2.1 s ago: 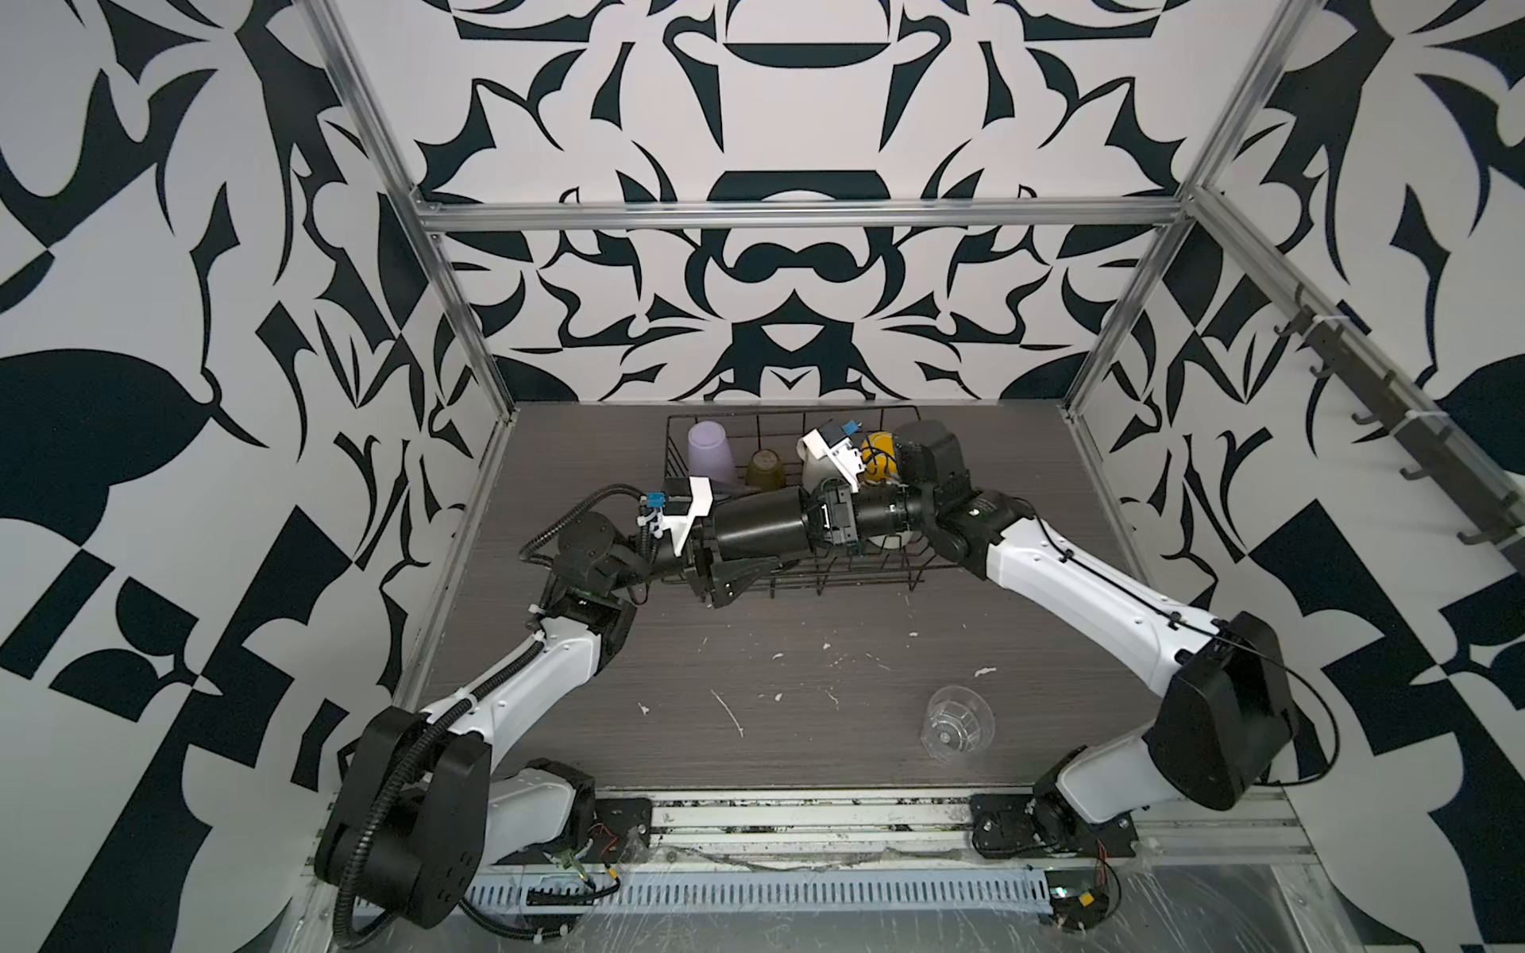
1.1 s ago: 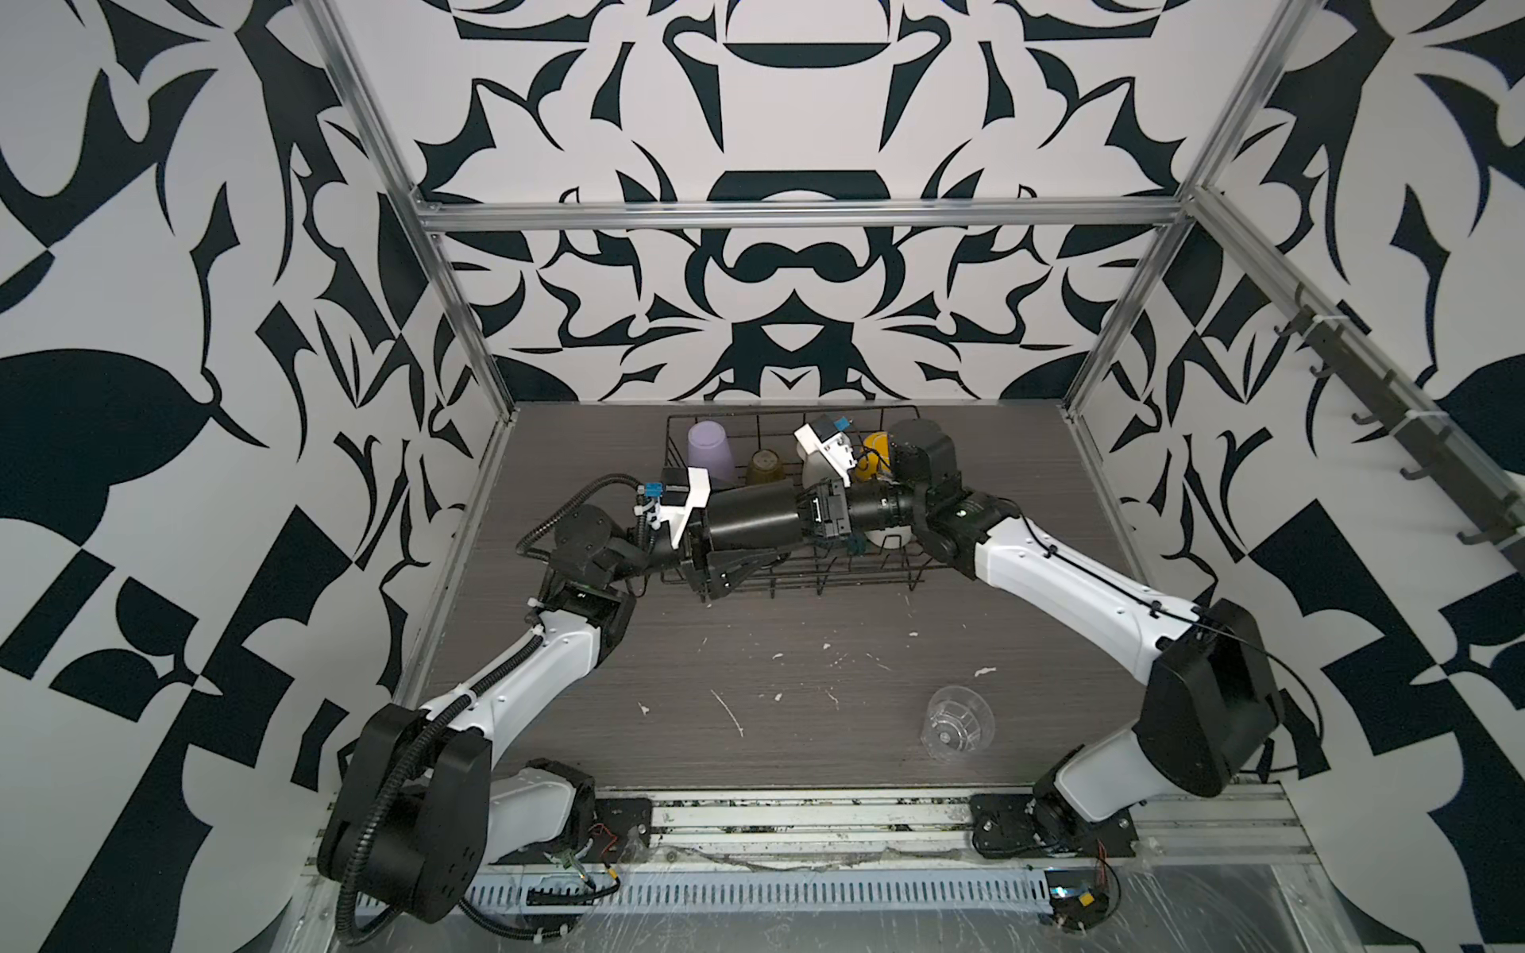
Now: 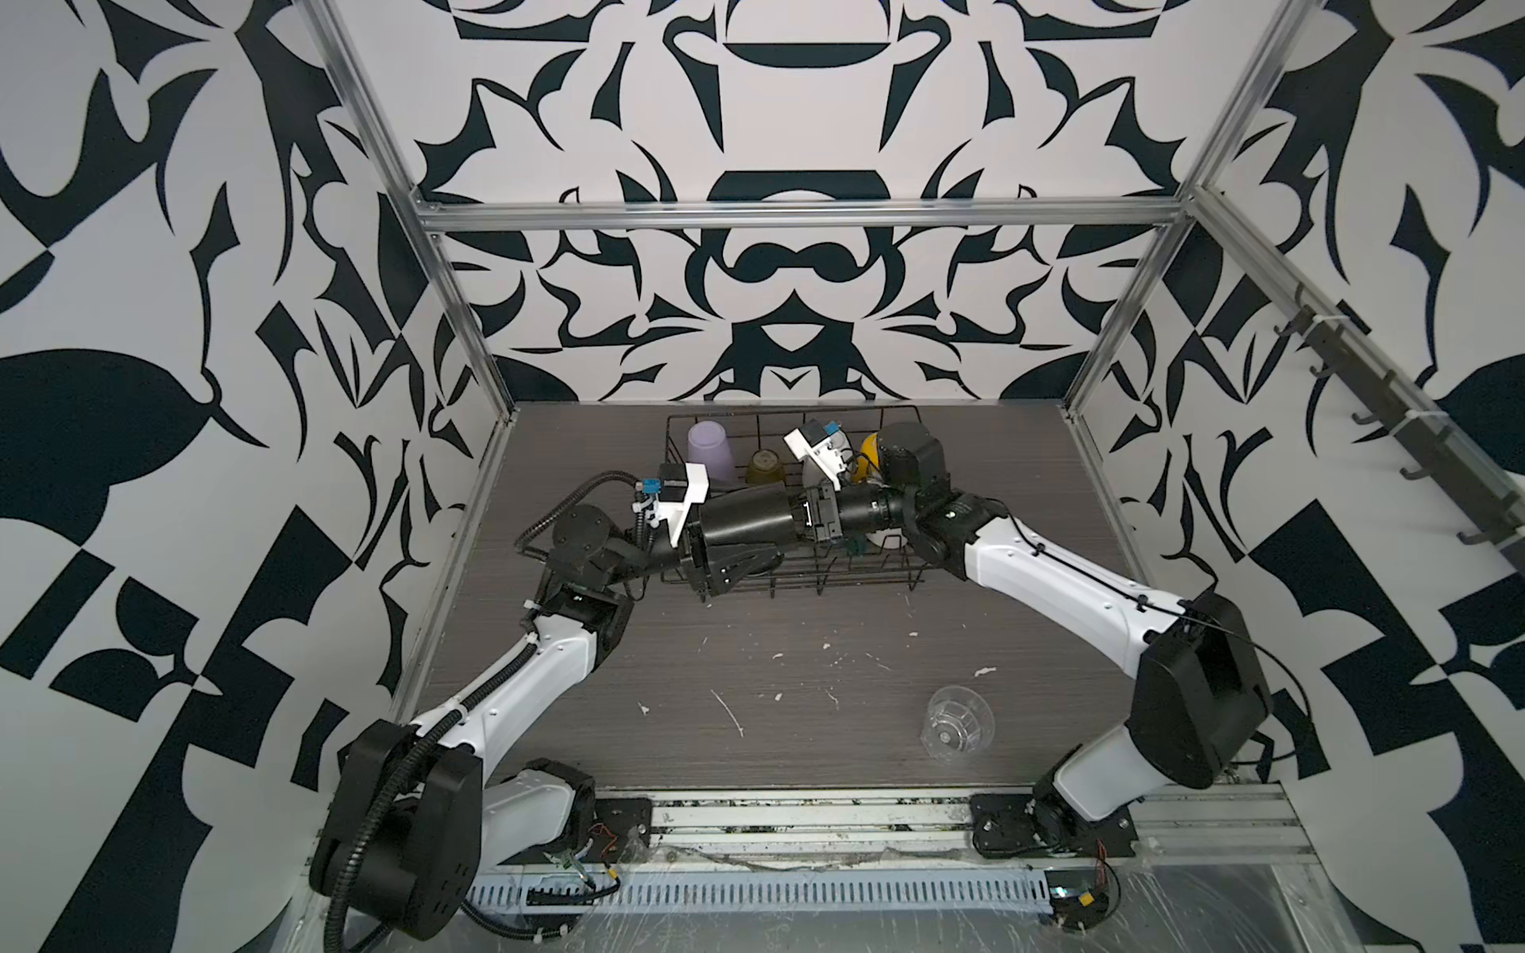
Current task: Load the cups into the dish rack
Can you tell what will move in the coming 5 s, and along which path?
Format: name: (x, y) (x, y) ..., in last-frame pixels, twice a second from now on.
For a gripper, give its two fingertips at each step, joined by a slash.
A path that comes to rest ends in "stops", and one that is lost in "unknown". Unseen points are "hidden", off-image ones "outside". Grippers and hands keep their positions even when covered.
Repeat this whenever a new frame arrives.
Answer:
black mug: (748, 519) (741, 484) (739, 450) (724, 465) (718, 481) (712, 493) stops
robot's left gripper: (759, 489)/(774, 541) (741, 460)/(770, 498) (719, 437)/(761, 447) (706, 453)/(752, 459) (703, 474)/(749, 480) (695, 496)/(740, 503) stops
robot's right gripper: (756, 530)/(758, 531) (794, 503)/(805, 504) (865, 500)/(909, 490) (883, 509)/(934, 498) (889, 514)/(941, 503) stops

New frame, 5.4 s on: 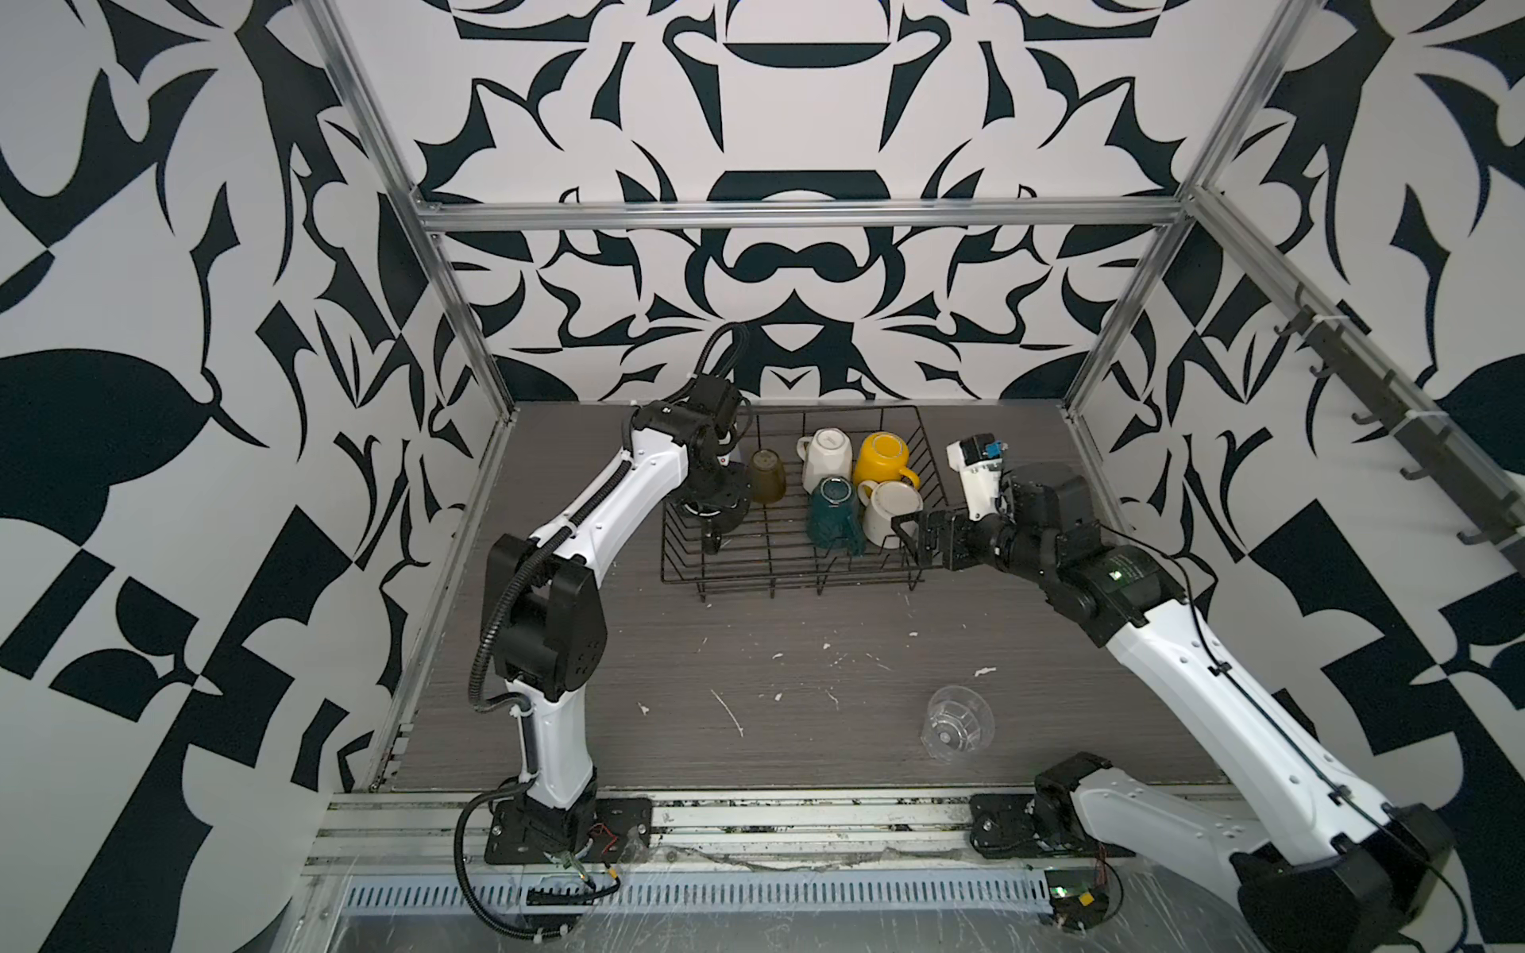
black mug: (712, 500) (717, 519) stops
clear plastic cup: (958, 724) (958, 724) (958, 724) (958, 724) (958, 724) (958, 724) (958, 724) (958, 724) (948, 730) (927, 728) (908, 650)
robot's left gripper: (697, 497)/(744, 506) (699, 519)/(746, 529) (697, 530)/(743, 541) (695, 534)/(740, 546) (694, 529)/(748, 542) (692, 496)/(748, 507) (665, 460)/(728, 465) (648, 446)/(714, 450) (649, 448)/(714, 451) (649, 456)/(714, 458) (649, 462)/(714, 465)
robot's right gripper: (895, 522)/(946, 512) (895, 522)/(946, 512) (896, 523)/(948, 513) (897, 525)/(949, 515) (897, 526)/(949, 516) (902, 532)/(953, 524) (911, 576)/(960, 568) (917, 684)/(962, 672) (915, 735)/(955, 728) (921, 727)/(926, 725) (905, 630)/(908, 629)

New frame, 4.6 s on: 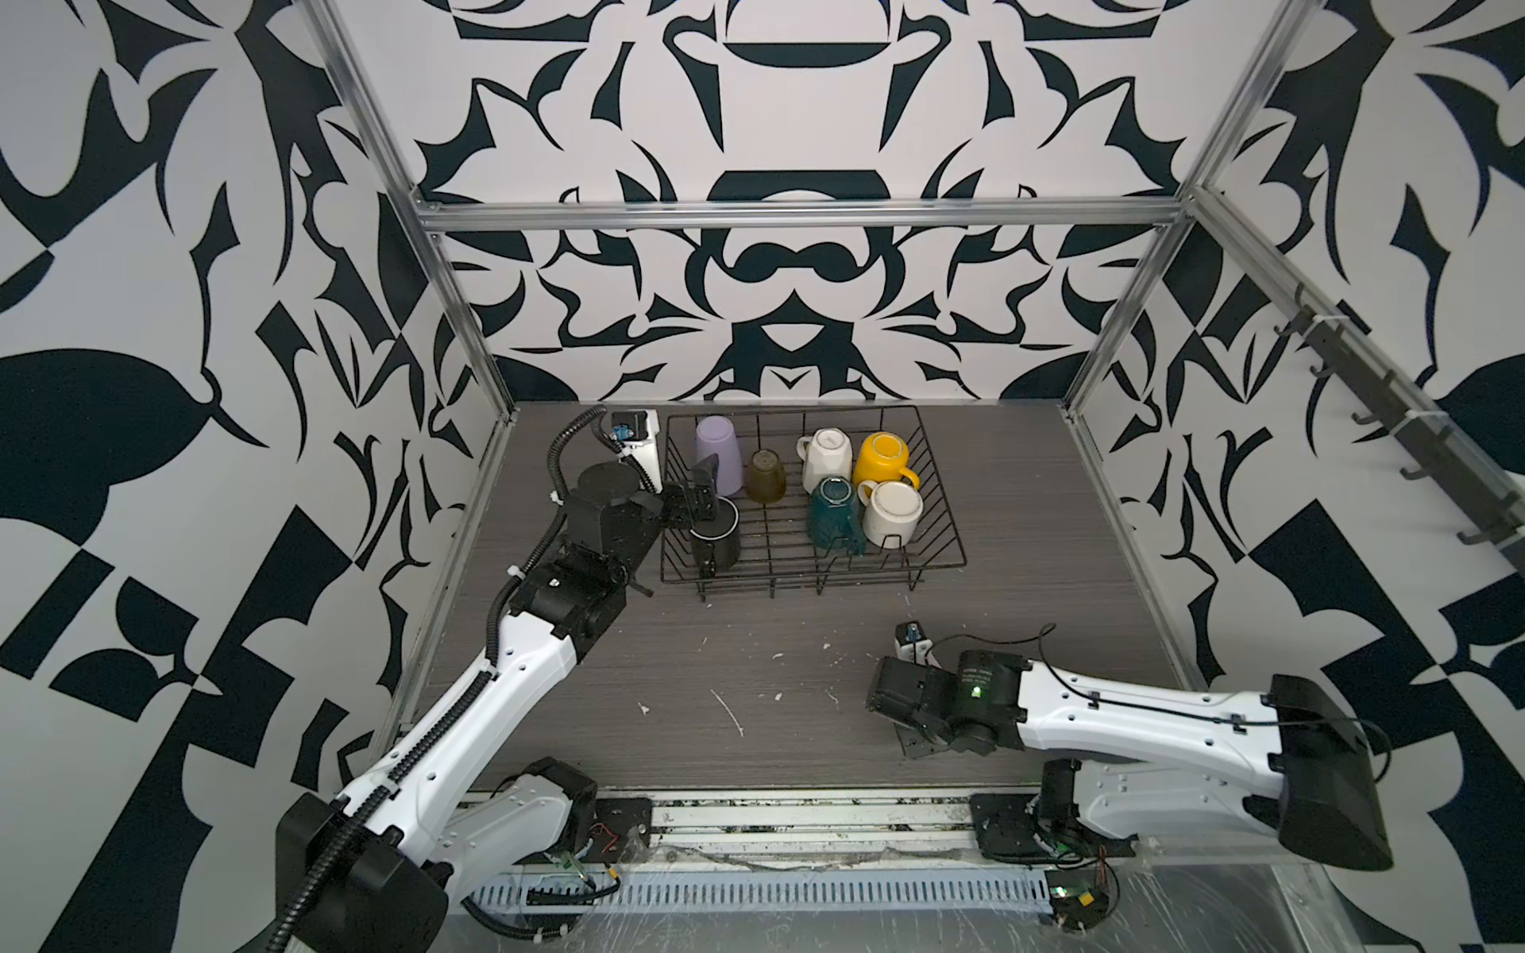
clear plastic cup: (922, 727) (905, 623) (878, 526) (847, 498) (824, 508) (807, 525) (789, 532) (779, 535) stops
robot's left gripper: (649, 456)/(714, 458) (653, 462)/(717, 466) (713, 473)/(766, 496) (755, 496)/(791, 537) (764, 489)/(795, 545) (774, 498)/(799, 558) (779, 500)/(801, 565) stops
robot's right gripper: (922, 722)/(924, 722) (907, 601)/(910, 601) (872, 508)/(874, 508) (843, 496)/(845, 496) (829, 509)/(829, 509) (807, 529)/(807, 529) (791, 534)/(791, 533) stops

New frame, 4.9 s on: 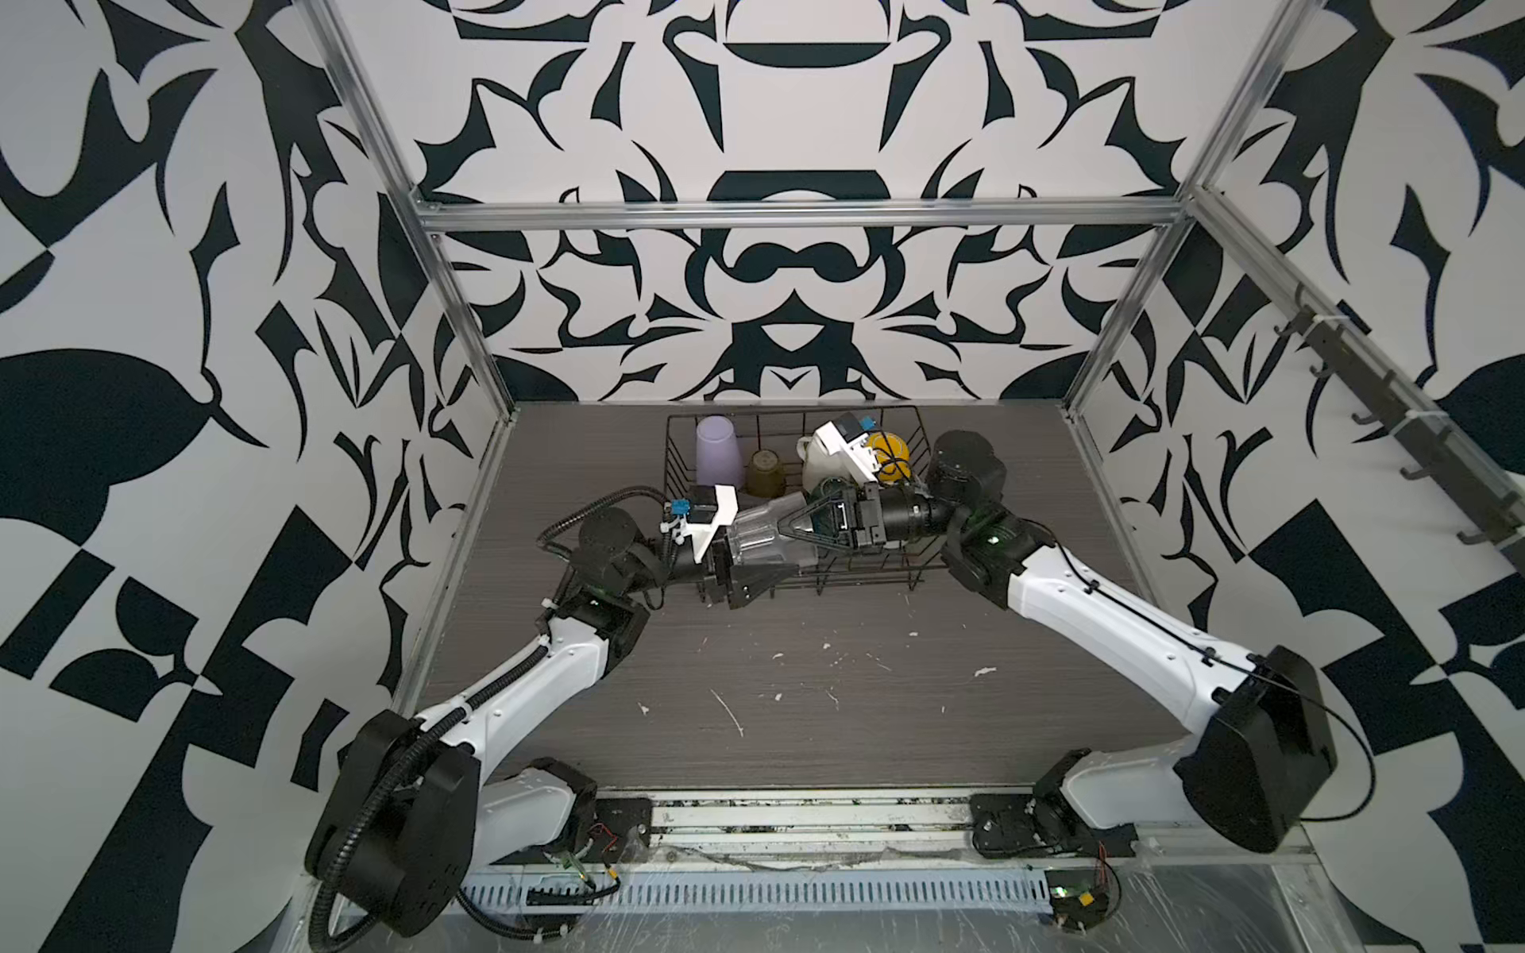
clear plastic cup: (770, 534) (771, 508) (772, 482) (772, 463) (770, 471) (774, 483) (777, 495) (777, 506) (776, 513) stops
robot's left gripper: (786, 508)/(798, 563) (785, 516)/(799, 568) (774, 473)/(800, 514) (761, 458)/(798, 476) (748, 470)/(789, 479) (759, 488)/(802, 495) (759, 504)/(802, 512) (756, 514)/(798, 525) (759, 518)/(801, 530) (754, 528)/(795, 540) (753, 528)/(795, 541)
robot's right gripper: (781, 533)/(780, 533) (788, 538)/(788, 538) (845, 512)/(861, 509) (893, 501)/(944, 494) (900, 509)/(955, 502) (904, 517)/(958, 511) stops

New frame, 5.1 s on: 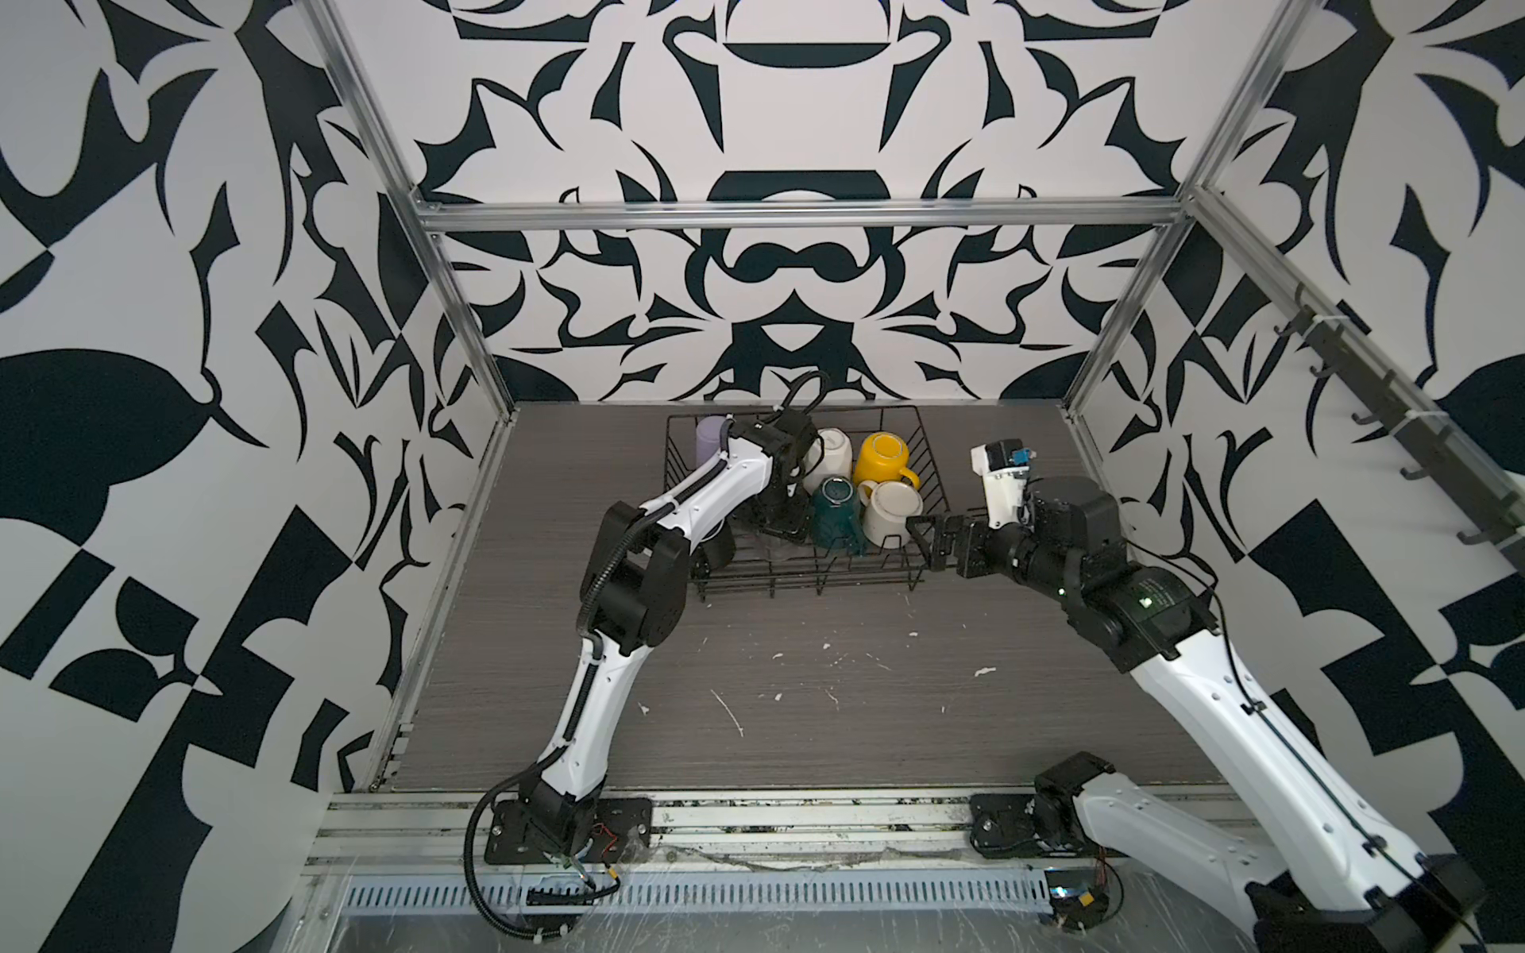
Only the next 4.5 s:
robot's left gripper: (754, 528)/(796, 541) (754, 528)/(795, 541) (749, 524)/(801, 539) (746, 517)/(798, 531) (740, 489)/(794, 501) (735, 453)/(792, 465) (635, 458)/(700, 467) (554, 562)/(617, 553) (554, 563)/(614, 553) (546, 552)/(605, 539)
robot's right gripper: (909, 521)/(965, 514) (910, 525)/(965, 518) (911, 524)/(966, 517) (911, 524)/(966, 517) (910, 525)/(965, 518) (908, 523)/(963, 515) (965, 524)/(1027, 532) (986, 528)/(1049, 538) (978, 544)/(1040, 551) (976, 544)/(1037, 550)

